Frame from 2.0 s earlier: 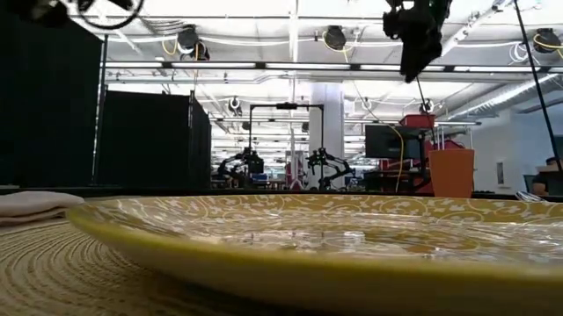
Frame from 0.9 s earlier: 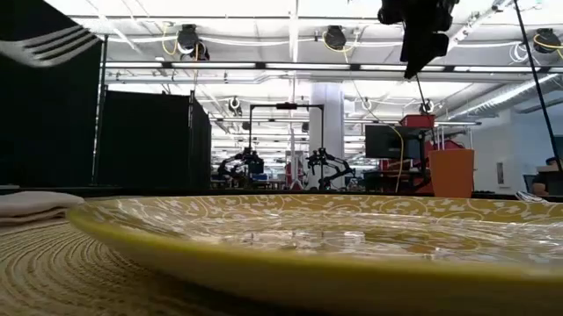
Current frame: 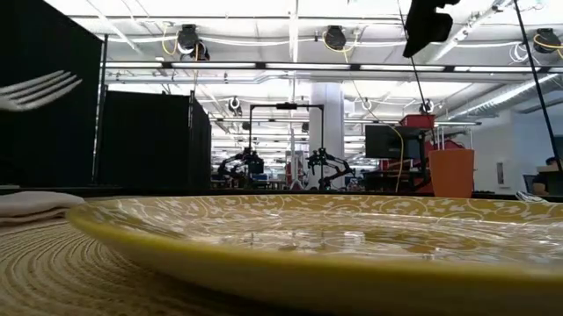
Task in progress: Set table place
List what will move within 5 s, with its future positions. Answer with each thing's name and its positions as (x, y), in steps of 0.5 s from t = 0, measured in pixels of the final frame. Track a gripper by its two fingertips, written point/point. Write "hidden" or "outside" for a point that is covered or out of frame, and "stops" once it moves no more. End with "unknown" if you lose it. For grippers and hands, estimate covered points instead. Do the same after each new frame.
silver fork: (26, 93) (19, 121) (26, 157) (20, 171) (33, 177) (25, 177) (24, 188) (24, 194) (26, 195) (30, 198) (31, 202)
right gripper: (404, 56)/(408, 58) (398, 54)/(403, 55) (400, 52)/(404, 53) (404, 47)/(409, 49) (411, 47)/(416, 49) (424, 45)/(430, 47) (429, 41)/(435, 43) stops

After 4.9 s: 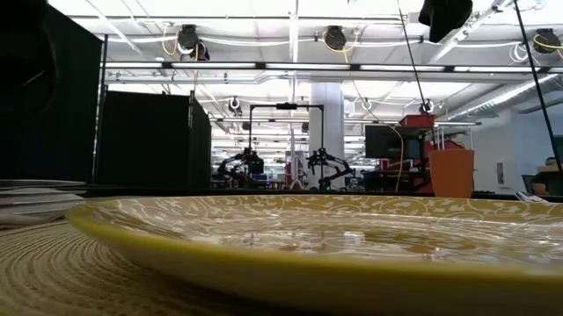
silver fork: (31, 202) (31, 202) (31, 202) (21, 199) (13, 197) (13, 197) (13, 197) (13, 197) (22, 199) (19, 161) hidden
right gripper: (429, 41)/(435, 43) (433, 39)/(440, 42) (442, 29)/(448, 32) (441, 29)/(447, 32) (441, 29)/(447, 32) (440, 29)/(446, 32) (440, 29)/(446, 32) (441, 29)/(447, 32) (444, 25)/(451, 27) (442, 23)/(449, 25) (451, 18)/(458, 21)

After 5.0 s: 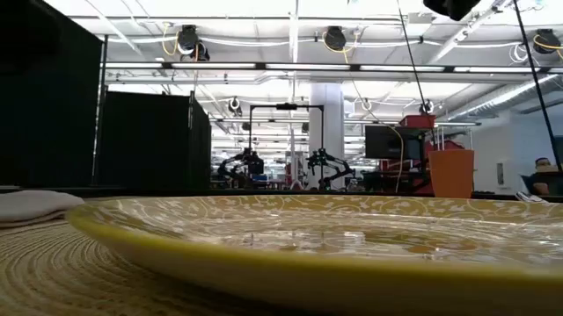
silver fork: hidden hidden hidden hidden (3, 197) (22, 191) (14, 189) (32, 189) (37, 189) (28, 190) (17, 191)
folded cloth napkin: (35, 207) (35, 207) (35, 207) (36, 209) (53, 205) (57, 200) (58, 199) (58, 199) (58, 199) (53, 202) (47, 205)
right gripper: (451, 18)/(458, 21) (458, 14)/(464, 17) (460, 13)/(466, 16) (460, 13)/(466, 16) (460, 13)/(466, 16) (461, 14)/(467, 17) (462, 14)/(468, 17) (462, 14)/(468, 17) (463, 13)/(469, 16) (467, 12)/(474, 14) (471, 10)/(478, 11)

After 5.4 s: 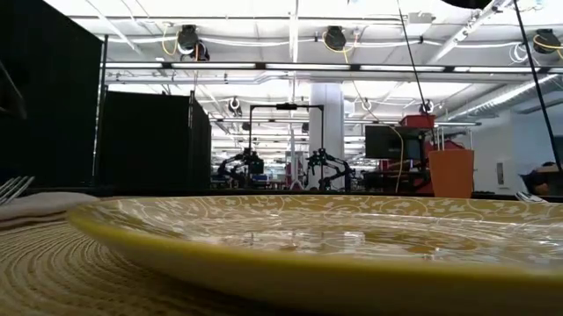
left gripper: outside outside outside (215, 28)/(227, 26) (242, 38)/(261, 17) (264, 19)/(271, 14) (254, 38)/(260, 30) (247, 34)/(252, 25) (243, 31)/(249, 23) (242, 28)/(247, 20) (234, 15)/(239, 8)
right gripper: (475, 8)/(482, 9) (473, 16)/(480, 17) (472, 24)/(478, 25) (470, 32)/(476, 33) (512, 120)/(525, 118) (515, 179)/(539, 176) (500, 207)/(526, 206) (506, 212)/(528, 212) (515, 215)/(532, 215) (523, 214)/(538, 214) (555, 209)/(561, 209)

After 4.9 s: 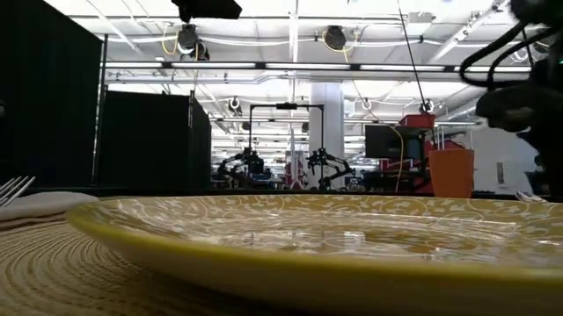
left gripper: (237, 18)/(242, 10) (224, 3)/(229, 1) (225, 4)/(229, 1) (225, 6)/(229, 1) (225, 7)/(230, 1) (225, 7)/(230, 1) (225, 7)/(230, 1) (224, 11)/(229, 3) (220, 20)/(225, 11) (217, 18)/(222, 10) (212, 11)/(216, 2)
right gripper: (554, 211)/(561, 211) (558, 205)/(561, 205) (543, 207)/(556, 207) (528, 209)/(550, 209) (514, 211)/(545, 211) (535, 216)/(556, 216) (547, 212)/(561, 212) (559, 207)/(561, 207) outside outside outside

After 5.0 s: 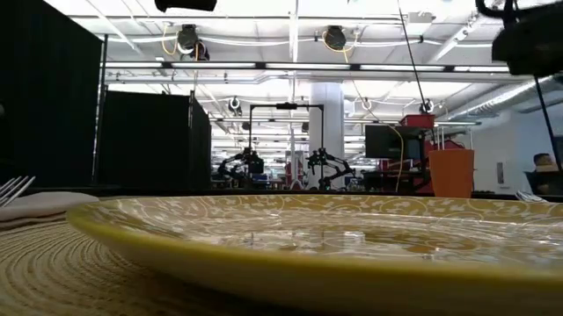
right gripper: outside outside (515, 132)/(531, 135) (504, 137)/(520, 139) (524, 182)/(536, 182) (529, 199)/(540, 198) (518, 203)/(534, 203) (518, 207)/(534, 206) (515, 211)/(526, 211) (515, 211)/(523, 211) (471, 208)/(479, 208)

